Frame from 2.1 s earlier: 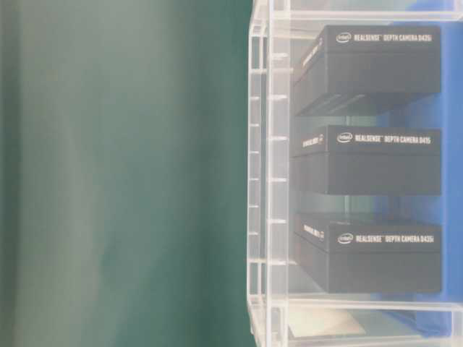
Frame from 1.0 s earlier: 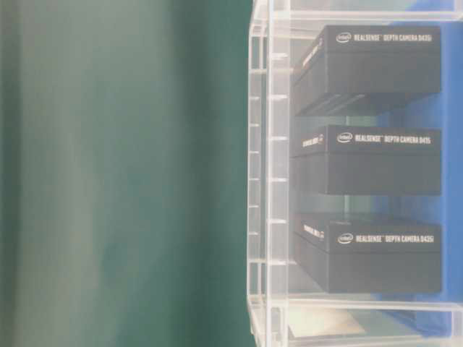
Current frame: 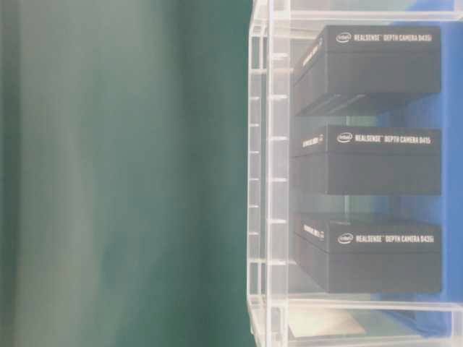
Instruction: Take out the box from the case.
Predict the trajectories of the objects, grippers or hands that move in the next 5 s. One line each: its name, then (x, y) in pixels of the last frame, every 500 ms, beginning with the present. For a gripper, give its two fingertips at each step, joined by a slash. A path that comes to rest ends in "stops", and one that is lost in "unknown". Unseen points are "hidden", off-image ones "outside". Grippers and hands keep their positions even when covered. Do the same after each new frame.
right gripper: outside outside outside outside outside outside outside outside outside (218, 0)/(216, 5) (226, 34)/(220, 97)

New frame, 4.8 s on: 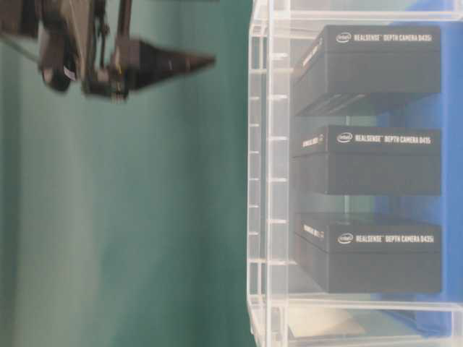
right gripper: (218, 0)/(214, 61) (238, 95)/(229, 161) (239, 134)/(230, 200) (239, 129)/(232, 196) (239, 128)/(232, 195) (239, 129)/(231, 196) (255, 130)/(248, 197) (283, 129)/(277, 196) (309, 126)/(304, 193) (336, 130)/(331, 197) (345, 129)/(343, 197)

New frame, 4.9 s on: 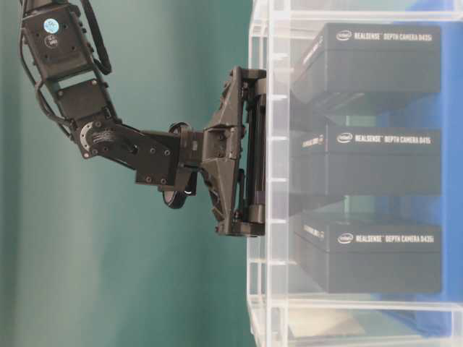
black RealSense D415 box: (365, 160) (365, 159) (365, 160) (340, 164) (277, 161) (216, 157) (187, 154) (182, 154) (177, 156) (176, 152) (173, 148)
right gripper: (345, 129)/(343, 197) (345, 128)/(343, 195) (345, 128)/(343, 193) (321, 131)/(318, 196) (255, 127)/(252, 193) (192, 123)/(190, 190) (163, 120)/(161, 188) (159, 120)/(156, 187) (155, 122)/(152, 189) (153, 119)/(151, 186) (149, 115)/(148, 183)

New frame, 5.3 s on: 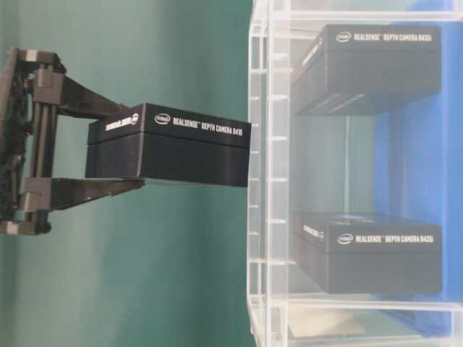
black RealSense D415 box: (170, 145) (159, 120) (149, 95) (135, 53) (132, 37) (186, 51) (324, 77) (439, 99) (460, 106) (460, 120) (452, 150)
right gripper: (144, 113)/(143, 183) (122, 88)/(119, 176) (101, 64)/(95, 168) (79, 17)/(69, 147) (73, 1)/(62, 137) (131, 9)/(123, 145) (282, 25)/(279, 161) (415, 39)/(416, 174) (462, 46)/(462, 178) (462, 54)/(462, 188) (454, 63)/(453, 204)

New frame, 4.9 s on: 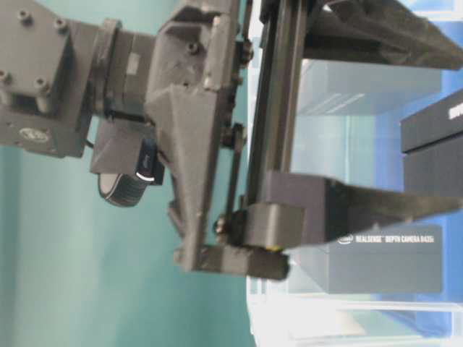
right gripper: (462, 61)/(462, 203) (420, 71)/(415, 209) (344, 69)/(335, 202) (264, 66)/(250, 193) (245, 65)/(228, 191) outside outside outside outside outside outside

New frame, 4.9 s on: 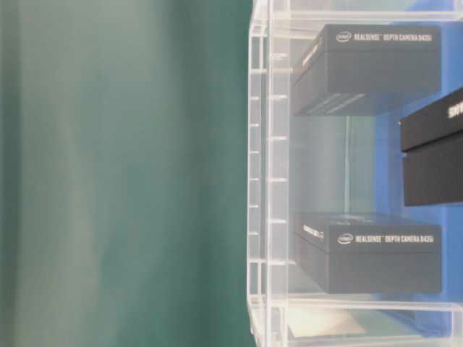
left gripper: outside outside (167, 330)/(171, 345) (176, 254)/(184, 326) (182, 208)/(192, 279) (183, 210)/(192, 281) (183, 211)/(192, 282) (184, 211)/(192, 282) (197, 214)/(205, 284) (218, 218)/(225, 287) (249, 218)/(253, 286)

